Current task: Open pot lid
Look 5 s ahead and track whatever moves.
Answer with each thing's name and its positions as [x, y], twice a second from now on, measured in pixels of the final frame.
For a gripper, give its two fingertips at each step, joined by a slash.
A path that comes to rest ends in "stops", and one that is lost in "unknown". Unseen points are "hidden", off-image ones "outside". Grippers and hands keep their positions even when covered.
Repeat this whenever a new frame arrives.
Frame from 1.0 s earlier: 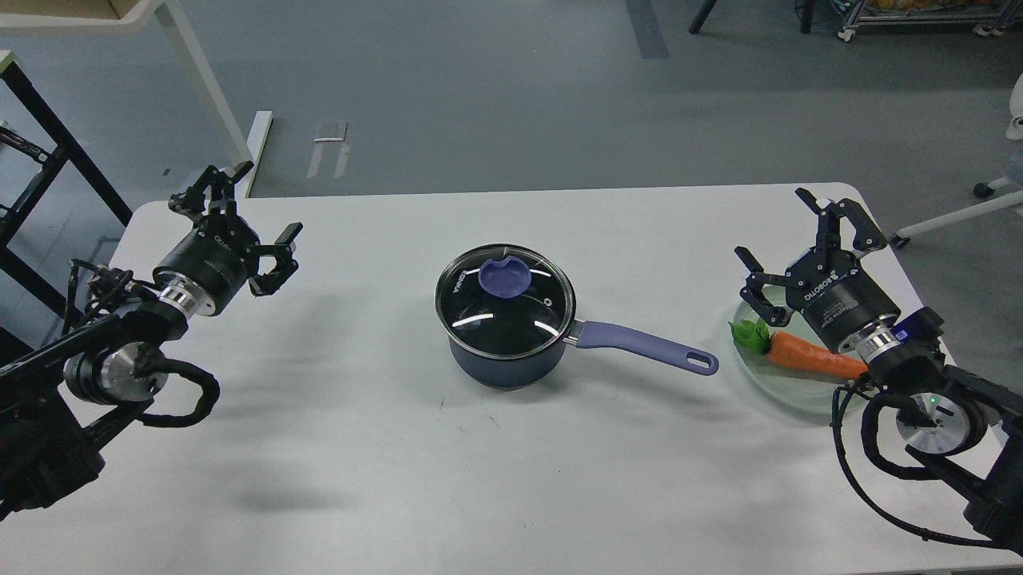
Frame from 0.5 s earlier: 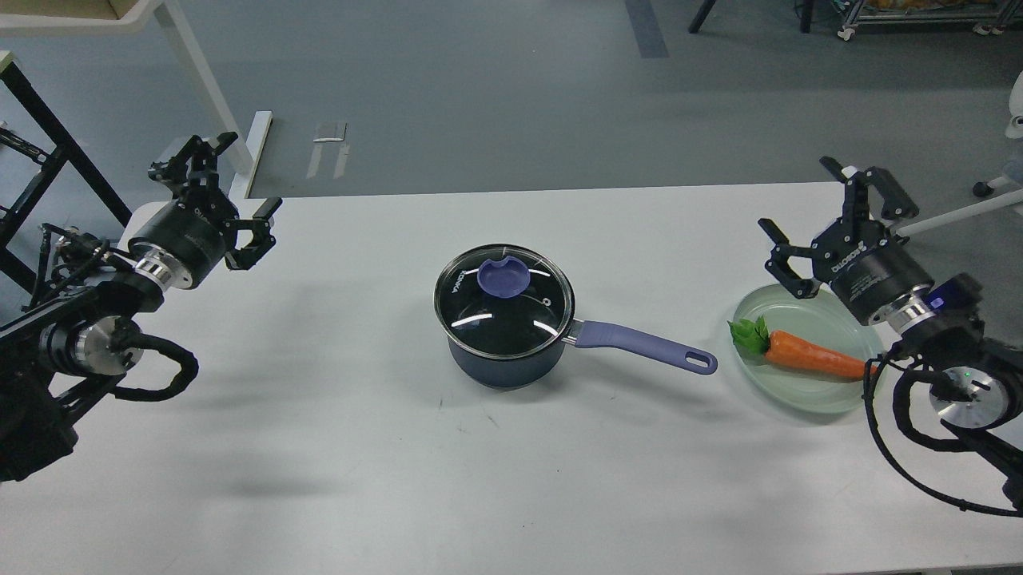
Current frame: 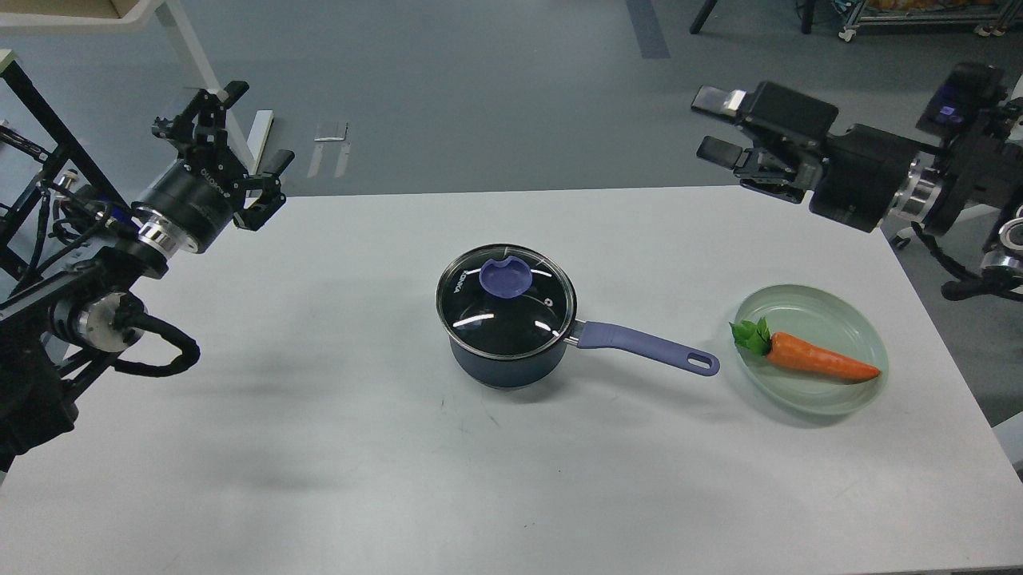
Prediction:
glass lid with blue knob: [505, 302] [505, 302] [505, 302] [505, 302] [507, 296] [507, 295] [497, 300] [494, 299] [492, 299] [492, 293] [397, 258]
robot's left gripper: [240, 83]/[285, 146] [252, 77]/[296, 141] [259, 76]/[303, 140] [255, 72]/[300, 137] [258, 75]/[301, 140] [417, 147]/[388, 168] [501, 259]/[465, 212] [515, 289]/[482, 240] [511, 290]/[485, 255] [512, 275]/[502, 260] [431, 225]/[418, 210]
robot's right gripper: [697, 101]/[702, 146] [623, 312]/[651, 258] [655, 368]/[674, 320] [655, 369]/[668, 338] [651, 359]/[657, 345] [652, 361]/[658, 347] [642, 366]/[648, 351] stops

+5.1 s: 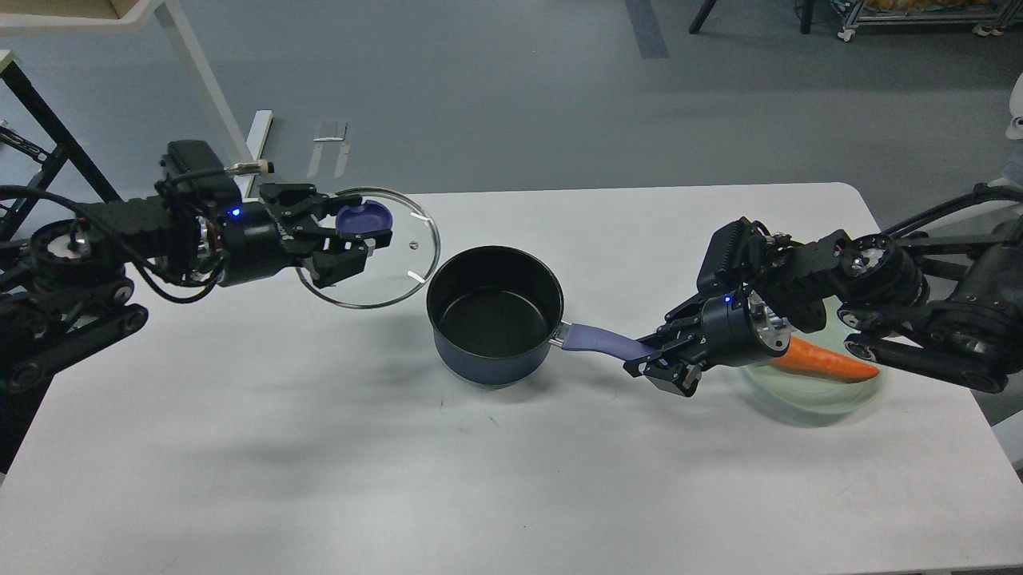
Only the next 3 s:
glass lid with blue knob: [368, 248] [269, 330] [258, 371] [254, 385] stops
robot's left gripper: [381, 226]/[367, 212] [280, 311]/[265, 299] [271, 353]/[249, 336] [269, 367]/[223, 333] [257, 225]/[211, 224] [257, 203]/[213, 208] [201, 127]/[205, 185]
robot's right gripper: [636, 368]/[642, 353] [636, 369]/[642, 353] [635, 372]/[642, 356] [636, 372]/[643, 356] [632, 380]/[647, 347] [629, 342]/[659, 297] [719, 84]/[727, 135]

